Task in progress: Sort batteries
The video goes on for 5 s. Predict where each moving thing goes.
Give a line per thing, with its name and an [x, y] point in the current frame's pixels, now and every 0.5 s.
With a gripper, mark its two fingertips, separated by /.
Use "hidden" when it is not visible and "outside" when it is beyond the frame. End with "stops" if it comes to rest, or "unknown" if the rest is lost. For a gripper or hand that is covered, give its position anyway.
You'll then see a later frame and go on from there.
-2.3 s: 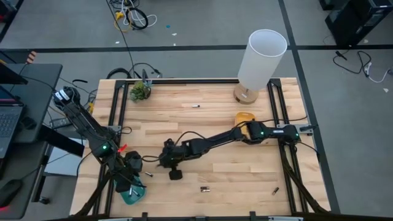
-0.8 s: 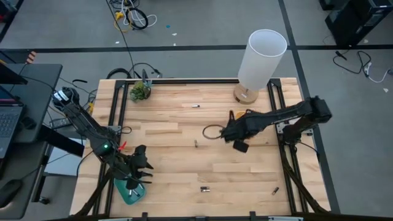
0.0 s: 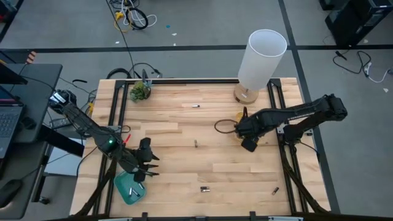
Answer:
silver battery: [206, 190] [206, 190] [206, 190] [206, 190] [206, 190] [206, 190] [206, 190] [206, 190] [206, 190] [204, 200] [203, 210]
black and copper battery: [275, 191] hidden hidden hidden hidden hidden hidden hidden hidden hidden [243, 130]
robot's left gripper: [159, 160]/[159, 166] [168, 154]/[167, 161] [174, 148]/[173, 155] [174, 147]/[173, 153] [176, 146]/[175, 152] [176, 145]/[175, 151] [176, 145]/[175, 151] [176, 157]/[174, 163] [182, 166]/[180, 172] [187, 170]/[185, 176] [188, 169]/[186, 175]
robot's right gripper: [251, 137]/[254, 131] [264, 171]/[266, 164] [273, 193]/[273, 186] [279, 197]/[277, 190] [277, 192]/[276, 189] [259, 185]/[259, 184] [242, 146]/[243, 146] [243, 128]/[245, 127] [231, 136]/[235, 131] [209, 174]/[210, 168] [206, 191]/[205, 184]

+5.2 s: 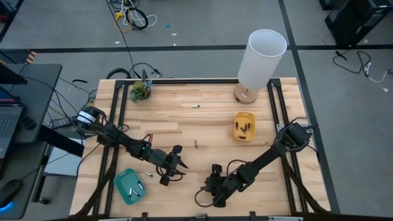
silver battery: [196, 144] [196, 144] [196, 144] [196, 144] [196, 144] [196, 144] [196, 144] [196, 144] [196, 144] [196, 144] [213, 147]
black and copper battery: [204, 188] [204, 184] [213, 169] [236, 140] hidden hidden hidden [247, 136] stops
robot's left gripper: [188, 169]/[186, 175] [188, 169]/[186, 175] [188, 169]/[186, 174] [190, 159]/[189, 166] [192, 151]/[192, 159] [194, 140]/[194, 152] [195, 133]/[196, 146] stops
robot's right gripper: [205, 190]/[205, 183] [207, 184]/[207, 183] [214, 171]/[214, 171] [238, 144]/[239, 143] [246, 130]/[247, 129] [245, 130]/[246, 128] [230, 120]/[234, 117] [220, 112]/[223, 108] stops

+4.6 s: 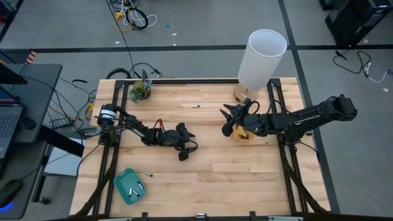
silver battery: [196, 144] [218, 146] [237, 142] stops
robot's left gripper: [196, 136]/[197, 148] [198, 137]/[198, 148] [202, 133]/[203, 143] [197, 109]/[199, 117] [196, 102]/[198, 110] [196, 100]/[198, 106] [194, 103]/[195, 109] [194, 104]/[194, 108] [194, 106]/[194, 108] [192, 106]/[192, 107] [164, 125]/[164, 127]
robot's right gripper: [220, 109]/[223, 106] [220, 112]/[223, 108] [221, 119]/[223, 115] stops

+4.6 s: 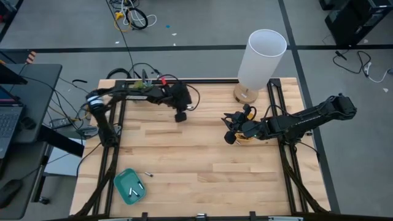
silver battery: [190, 108] hidden hidden hidden hidden [134, 195] [134, 195] [134, 195] [134, 195] hidden hidden
robot's left gripper: [188, 107]/[188, 108] [158, 131]/[158, 132] [133, 164]/[133, 165] [128, 184]/[129, 185] [130, 185]/[131, 189] [144, 167]/[145, 173] [150, 170]/[149, 176] [151, 172]/[149, 178] [154, 173]/[153, 174] [144, 178]/[144, 180] [132, 186]/[131, 188]
robot's right gripper: [222, 118]/[224, 115] [222, 118]/[224, 115] [213, 122]/[215, 118] [207, 125]/[208, 121] [206, 131]/[207, 127] [207, 134]/[208, 130] [207, 135]/[208, 131] [207, 136]/[208, 132] [207, 136]/[208, 132] [203, 152]/[203, 148] [194, 171]/[193, 167]

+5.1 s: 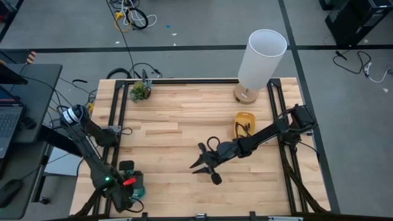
robot's left gripper: [134, 184]/[134, 187] [136, 180]/[135, 188] [157, 177]/[157, 185] [183, 189]/[181, 197] [194, 198]/[192, 206] [198, 201]/[196, 208] [195, 202]/[193, 210] [194, 204]/[191, 211] [193, 204]/[191, 211] [196, 205]/[194, 212] [199, 201]/[197, 208]
robot's right gripper: [192, 173]/[191, 168] [195, 175]/[193, 171] [207, 192]/[205, 188] [213, 201]/[211, 197] [217, 206]/[215, 201] [214, 198]/[211, 191] [213, 201]/[210, 193] [209, 215]/[207, 207] [210, 216]/[207, 208] [209, 219]/[205, 208] [208, 220]/[204, 209]

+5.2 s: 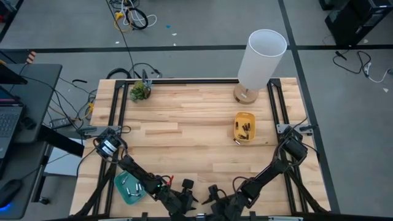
robot's left gripper: [199, 201]/[197, 208] [199, 199]/[197, 206] [193, 182]/[193, 188] [189, 196]/[188, 203] [194, 203]/[193, 210] [197, 201]/[196, 208] [201, 196]/[200, 203] [202, 193]/[202, 200] [197, 197]/[197, 204] [186, 205]/[187, 211] [186, 205]/[186, 211]
robot's right gripper: [207, 217]/[203, 206] [205, 211]/[202, 200] [202, 203]/[200, 193] [205, 207]/[200, 198] [210, 210]/[203, 204] [208, 208]/[201, 202] [208, 209]/[201, 204] [208, 209]/[201, 204] [206, 208]/[198, 203] stops

